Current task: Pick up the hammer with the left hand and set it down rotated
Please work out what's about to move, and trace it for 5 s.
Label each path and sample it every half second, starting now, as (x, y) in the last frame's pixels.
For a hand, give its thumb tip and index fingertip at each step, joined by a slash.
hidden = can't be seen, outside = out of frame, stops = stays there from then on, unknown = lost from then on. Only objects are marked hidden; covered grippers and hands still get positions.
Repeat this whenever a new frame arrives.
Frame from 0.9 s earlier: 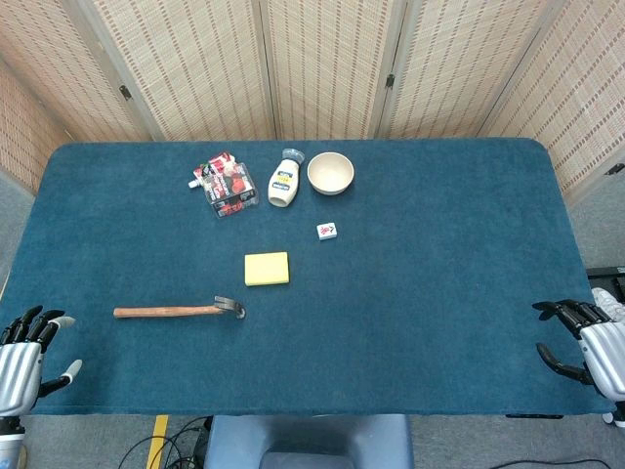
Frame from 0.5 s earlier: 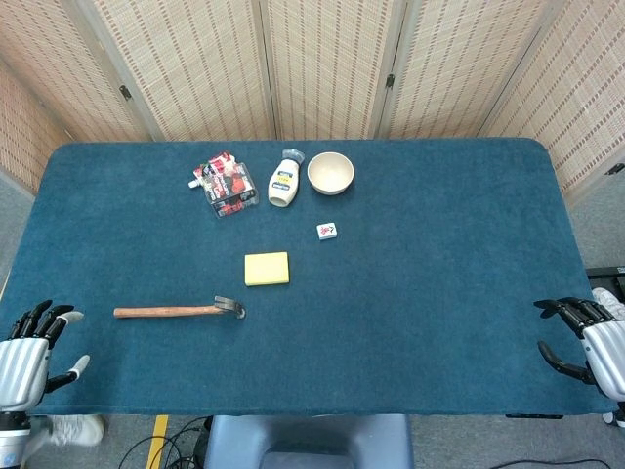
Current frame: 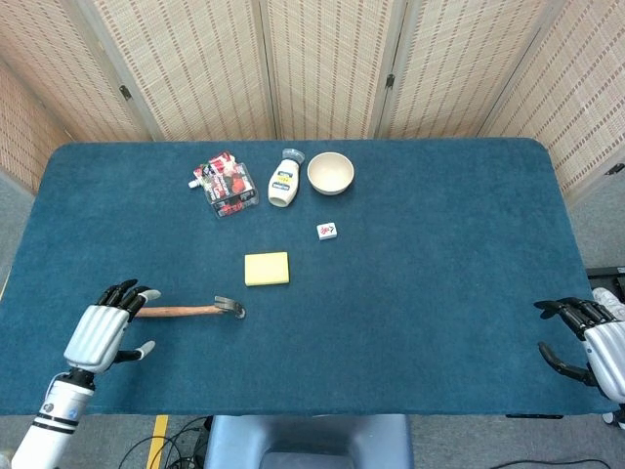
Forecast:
claw hammer with wooden handle: (182, 310) (182, 310) (182, 310) (182, 310) (181, 307) (177, 296) (189, 278) (192, 264) (197, 267) (196, 277) (198, 292)
left robot hand: (153, 344)/(159, 294) (185, 336)/(193, 291) (196, 322)/(204, 293) (199, 317)/(206, 299) (200, 314)/(206, 300) (202, 302)/(208, 290) (211, 284)/(218, 273) (214, 269)/(221, 258) (219, 271)/(226, 260) (217, 281)/(225, 269) (219, 298)/(229, 288)
right robot hand: (540, 344)/(534, 305) (546, 345)/(542, 306) stops

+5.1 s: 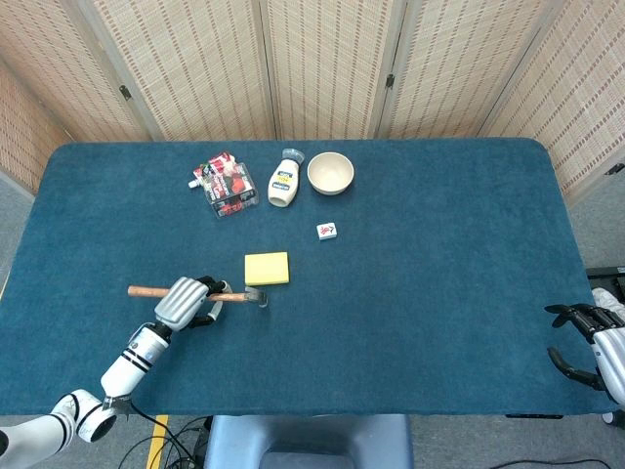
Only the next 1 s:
claw hammer with wooden handle: (199, 295) (211, 306) (211, 306)
left robot hand: (220, 302)/(229, 292) (199, 315)/(204, 260) (117, 332)/(109, 279)

